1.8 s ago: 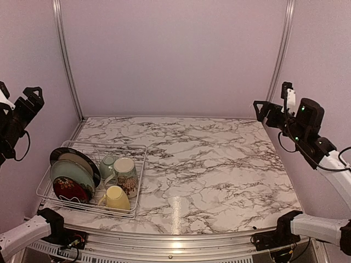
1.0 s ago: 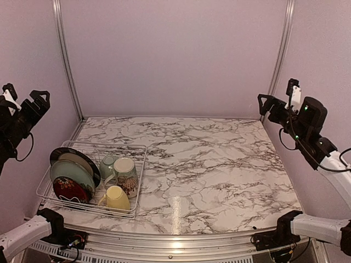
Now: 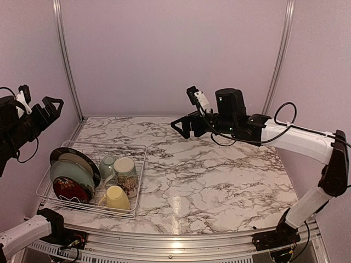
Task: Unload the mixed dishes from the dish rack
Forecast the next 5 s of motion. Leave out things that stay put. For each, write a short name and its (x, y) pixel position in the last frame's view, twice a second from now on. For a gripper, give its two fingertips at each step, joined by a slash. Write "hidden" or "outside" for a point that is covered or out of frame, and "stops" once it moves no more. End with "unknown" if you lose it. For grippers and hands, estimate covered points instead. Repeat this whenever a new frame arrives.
robot's left gripper: (47, 116)/(62, 102) (52, 133)/(69, 122) (45, 147)/(62, 133) (48, 148)/(63, 138) (52, 151)/(66, 143) (59, 152)/(70, 146) (61, 152)/(70, 146) (53, 147)/(65, 139) (58, 151)/(68, 137) (72, 157)/(74, 143) (77, 153)/(77, 151)
robot's right gripper: (172, 125)/(189, 117) (126, 143)/(141, 130) (120, 144)/(133, 130) (95, 155)/(107, 138) (90, 159)/(98, 145) (86, 162)/(92, 151) (86, 161)/(90, 153) (84, 157)/(85, 157) (88, 154)/(88, 154) stops

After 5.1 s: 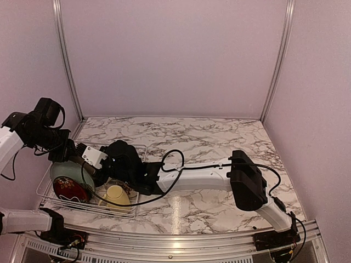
cream plate with dark striped rim: (79, 166) (80, 162) (79, 156) (78, 151) (76, 145) (74, 144) (75, 143) (84, 140) (107, 102) (172, 109) (226, 129)
robot's left gripper: (76, 155)/(77, 153) (76, 150)/(76, 149) (72, 141)/(72, 139) (70, 136)/(71, 134) (69, 131)/(69, 129) (66, 130)/(67, 124) (59, 128)/(59, 102) (36, 120)/(38, 91) (33, 120)/(40, 93) (43, 122)/(54, 100) (59, 124)/(72, 106)
robot's right gripper: (89, 156)/(89, 155) (86, 152)/(92, 142) (84, 151)/(92, 138) (85, 147)/(92, 138) (88, 143)/(90, 139) (87, 139)/(87, 138) (90, 138)/(90, 137) (97, 135)/(97, 134) (123, 99)/(124, 99) (186, 105)/(186, 106) (243, 133)/(243, 133)

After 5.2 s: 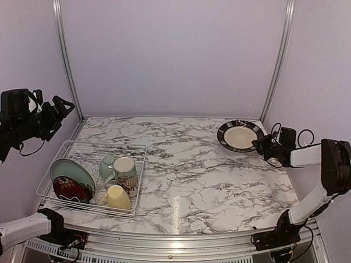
cream plate with dark striped rim: (241, 136) (250, 142) (248, 149) stops
robot's left gripper: (61, 124)/(74, 106) (62, 122)/(74, 104) (62, 123)/(75, 105) (64, 123)/(77, 106) (56, 128)/(70, 109) (55, 133)/(67, 112) (56, 147)/(66, 123) (55, 165)/(64, 140) (58, 174)/(68, 152) (62, 173)/(75, 155) (64, 172)/(75, 158)
robot's right gripper: (253, 141)/(253, 142) (261, 149)/(261, 149) (259, 154)/(259, 155) (260, 151)/(265, 161) (270, 140)/(280, 152) (250, 118)/(264, 125) (227, 120)/(245, 124) (207, 127)/(222, 128) (174, 126)/(191, 119) (163, 133)/(180, 124) (156, 136)/(172, 126)

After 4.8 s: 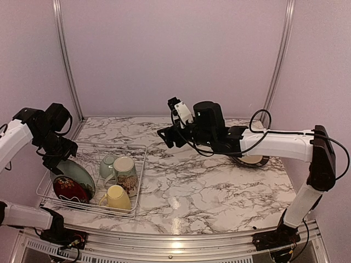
pale green flower plate: (72, 180) (72, 180) (72, 180) (72, 180) (72, 180) (69, 177) (67, 170) (69, 160) (74, 146) (77, 136) (78, 133)
robot's left gripper: (62, 173)/(74, 157) (65, 171)/(75, 158) (67, 170)/(74, 162) (68, 170)/(72, 165) (68, 169)/(71, 165) (66, 165)/(68, 162) (62, 158)/(64, 154) (60, 148)/(61, 145) (63, 134)/(64, 131) (65, 126)/(66, 122) (66, 124)/(67, 120)
robot's right gripper: (158, 133)/(175, 123) (154, 139)/(170, 128) (152, 139)/(169, 128) (151, 140)/(168, 128) (152, 140)/(168, 128) (151, 140)/(168, 128) (141, 137)/(158, 124) (124, 140)/(141, 124) (97, 155)/(113, 133) (90, 152)/(104, 132) (83, 141)/(94, 126)

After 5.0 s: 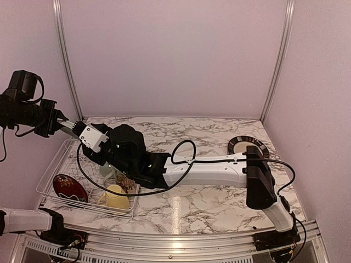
pale green flower plate: (78, 133) (77, 131) (79, 130) (108, 106) (172, 101) (235, 116) (248, 130) (251, 144) (251, 146) (252, 147) (253, 149)
robot's left gripper: (66, 124)/(67, 120) (66, 122)/(67, 118) (67, 124)/(68, 117) (57, 121)/(62, 93) (60, 119)/(68, 95) (72, 122)/(82, 101) (77, 122)/(85, 102) (74, 122)/(81, 102) (74, 123)/(81, 103) (75, 124)/(82, 104) (77, 124)/(84, 104)
robot's right gripper: (83, 141)/(94, 126) (84, 136)/(90, 128) (89, 132)/(91, 130) (108, 124)/(110, 122) (189, 87)/(190, 87) (244, 120)/(245, 121) (257, 137)/(258, 138) (259, 148)/(260, 149) (258, 149)/(259, 151) (259, 145)/(262, 154) (264, 141)/(272, 154)

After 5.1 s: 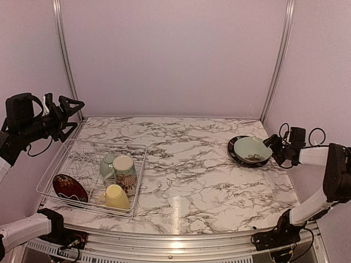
small red floral plate: (70, 189) (70, 189) (70, 189) (70, 189) (70, 189) (70, 189) (70, 189) (68, 187) (65, 179) (63, 145) (80, 132)
robot's left gripper: (77, 124)/(84, 104) (76, 124)/(83, 104) (72, 140)/(84, 120) (58, 167)/(75, 147) (57, 180)/(70, 162) (63, 186)/(72, 175) (65, 185)/(72, 177) (66, 179)/(68, 176) (62, 170)/(63, 167) (54, 133)/(55, 130) (74, 120)/(75, 118)
robot's right gripper: (264, 141)/(272, 154) (267, 141)/(278, 154) (249, 128)/(263, 135) (219, 127)/(234, 128) (216, 126)/(230, 126) (215, 124)/(229, 124) (215, 123)/(230, 123) (217, 121)/(231, 121) (214, 121)/(229, 121) (203, 118)/(218, 115) (158, 125)/(174, 113)

